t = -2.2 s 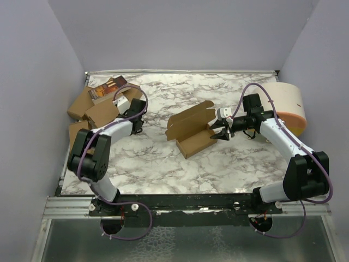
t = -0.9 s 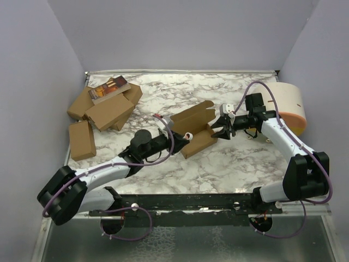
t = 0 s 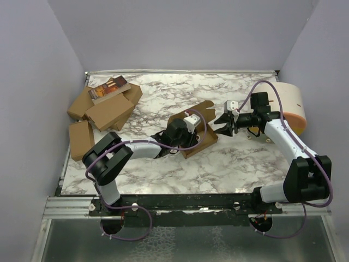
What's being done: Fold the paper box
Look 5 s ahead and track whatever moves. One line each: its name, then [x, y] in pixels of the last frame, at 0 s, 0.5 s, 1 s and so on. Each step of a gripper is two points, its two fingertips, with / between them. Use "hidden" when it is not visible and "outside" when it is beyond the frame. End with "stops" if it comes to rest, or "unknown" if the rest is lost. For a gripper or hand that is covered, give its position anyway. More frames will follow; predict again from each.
small white and red figure sticker: [196, 139] hidden [195, 142] [195, 142] [195, 142] [195, 142] [193, 142] [187, 140] stops
robot's left gripper: [194, 139]/[197, 142] [192, 139]/[197, 142] [191, 133]/[196, 137] [157, 120]/[169, 125] [163, 129]/[170, 132] [169, 129]/[171, 130] [169, 128]/[169, 128] [165, 132]/[165, 132] stops
robot's right gripper: [214, 131]/[214, 123] [214, 131]/[215, 123] [215, 130]/[216, 122] [215, 131]/[215, 122] [215, 131]/[215, 122] [215, 131]/[215, 122] [215, 130]/[215, 120] [210, 111]/[211, 94] [208, 112]/[207, 102] [203, 112]/[202, 107] [202, 113]/[202, 111]

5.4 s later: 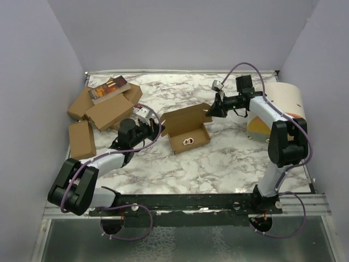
brown cardboard box with hinged lid: [187, 128] [188, 123] [190, 119] [190, 119] [192, 123] [193, 125] [193, 128] [193, 130] [192, 133] stops
small white and red figure sticker: [188, 141] [189, 136] [189, 134] [188, 133] [189, 136] [189, 138] stops
robot's left gripper: [165, 126]/[165, 126] [169, 121]/[169, 121] [168, 116]/[168, 116] [170, 117]/[170, 117] [173, 119]/[173, 119] [173, 122]/[173, 122] [173, 125]/[173, 125] [173, 128]/[173, 128] [174, 132]/[174, 132] [170, 133]/[175, 133] [167, 134]/[178, 137]
robot's right gripper: [205, 115]/[206, 114] [206, 111]/[207, 110] [204, 108]/[205, 108] [205, 110]/[207, 109] [208, 115]/[209, 115] [208, 118]/[210, 118] [208, 121]/[210, 121] [208, 124]/[210, 124] [209, 131]/[211, 130] stops

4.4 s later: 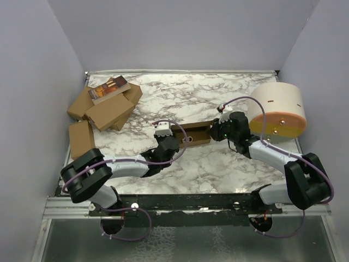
brown cardboard box with hinged lid: [191, 134] [191, 135] [191, 135] [192, 136] [192, 139] [193, 142] [195, 142] [196, 143] stops
small white and red figure sticker: [188, 140] [188, 140] [188, 140] [188, 140] [189, 143] [191, 146] [192, 147] [193, 148] [193, 148] [194, 148] hidden
robot's left gripper: [170, 133]/[174, 133] [169, 137]/[175, 137] [161, 111]/[174, 114] [178, 116]/[181, 116] [182, 128]/[184, 128] [181, 132]/[183, 132] [181, 131]/[183, 132] [185, 128]/[187, 129] [189, 133]/[190, 133] [192, 134]/[194, 135] [193, 139]/[194, 140]
robot's right gripper: [209, 131]/[210, 130] [209, 131]/[211, 130] [209, 131]/[211, 130] [209, 131]/[211, 130] [209, 133]/[212, 131] [213, 134]/[220, 129] [214, 139]/[221, 132] [213, 144]/[220, 134] [216, 154]/[223, 137] [226, 156]/[228, 140] [219, 149]/[218, 143]

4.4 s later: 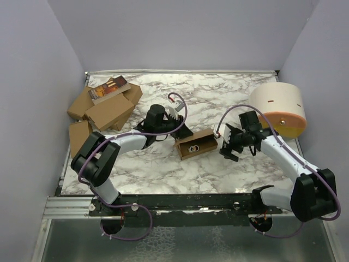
robot's left gripper: [192, 132]/[193, 133] [193, 139]/[194, 139] [193, 139]/[194, 140] [191, 134]/[193, 135] [179, 144]/[179, 144] [172, 157]/[172, 157] [180, 155]/[181, 155] [184, 154]/[184, 154] [183, 153]/[184, 153] [184, 153]/[184, 153] [181, 151]/[182, 151]
robot's right gripper: [225, 157]/[228, 140] [220, 148]/[219, 142] [212, 146]/[212, 143] [204, 146]/[204, 145] [204, 146]/[204, 145] [203, 144]/[203, 142] [202, 144]/[202, 142] [202, 144]/[202, 143] [196, 137]/[195, 134] [193, 146]/[193, 143] [194, 147]/[194, 145]

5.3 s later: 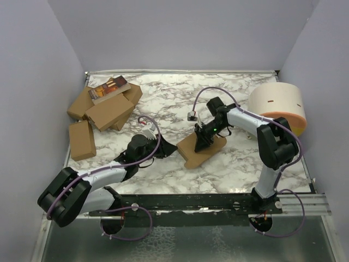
robot's left gripper: [175, 147]/[177, 147] [188, 149]/[189, 149] [189, 151]/[190, 151] [181, 141]/[186, 142] [168, 146]/[179, 147] [170, 148]/[180, 148] stops
robot's right gripper: [195, 151]/[195, 149] [195, 151]/[195, 148] [199, 149]/[199, 146] [200, 141]/[201, 136] [205, 130]/[208, 126] [207, 129]/[209, 127] [207, 129]/[209, 127] [209, 128]/[212, 126] [209, 129]/[211, 127] [208, 129]/[209, 129] [208, 130]/[208, 130]

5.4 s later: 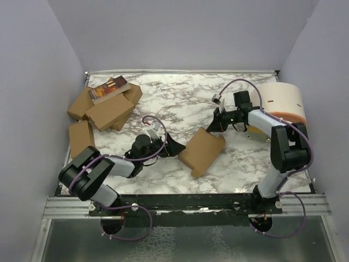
brown cardboard box with hinged lid: [202, 151] [202, 150] [203, 151] [202, 149] [194, 138] [190, 129] [191, 124] [192, 122] [193, 122] [193, 124] [189, 123]
robot's left gripper: [176, 147]/[185, 147] [181, 148]/[190, 148] [187, 149]/[191, 149] [186, 147]/[189, 147] [180, 138]/[183, 136] [176, 133]/[178, 127] [179, 129]/[180, 122] [180, 128]/[181, 121] [180, 127]/[181, 120] [178, 130]/[178, 119] [156, 121]/[161, 111]
robot's right gripper: [207, 130]/[207, 130] [206, 128]/[206, 127] [205, 129]/[206, 128] [205, 128]/[207, 122] [211, 138]/[208, 116] [213, 138]/[208, 116] [205, 135]/[201, 116] [197, 132]/[195, 116] [195, 125]/[194, 116] [195, 127]/[194, 118] [195, 128]/[194, 117]

